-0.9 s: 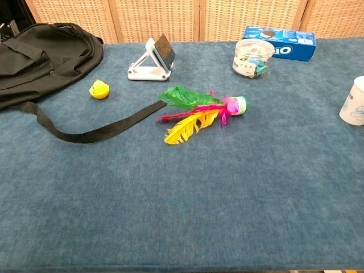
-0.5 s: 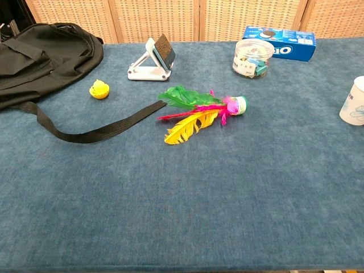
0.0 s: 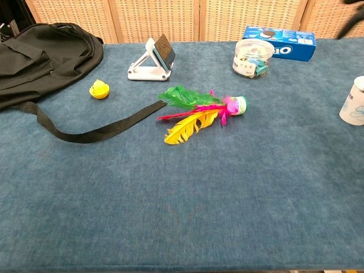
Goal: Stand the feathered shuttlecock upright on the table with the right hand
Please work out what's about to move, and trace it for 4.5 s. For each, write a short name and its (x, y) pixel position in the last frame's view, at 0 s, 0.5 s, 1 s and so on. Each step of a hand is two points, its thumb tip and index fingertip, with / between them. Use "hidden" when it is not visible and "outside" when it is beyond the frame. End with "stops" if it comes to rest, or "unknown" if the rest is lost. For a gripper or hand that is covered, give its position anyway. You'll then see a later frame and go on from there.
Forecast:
colorful feathered shuttlecock: (202, 110) (202, 110) (202, 110) (202, 110) (201, 109) (195, 103) (189, 98) (190, 95) (196, 89) (196, 89)
five-fingered robot hand: (338, 38)/(344, 2) (216, 98)/(204, 75) (191, 99)/(181, 82) (176, 101)/(169, 90) (176, 100)/(174, 89) (177, 89)/(175, 79) (187, 76)/(186, 68) (203, 66)/(205, 51) (226, 57)/(239, 2) outside

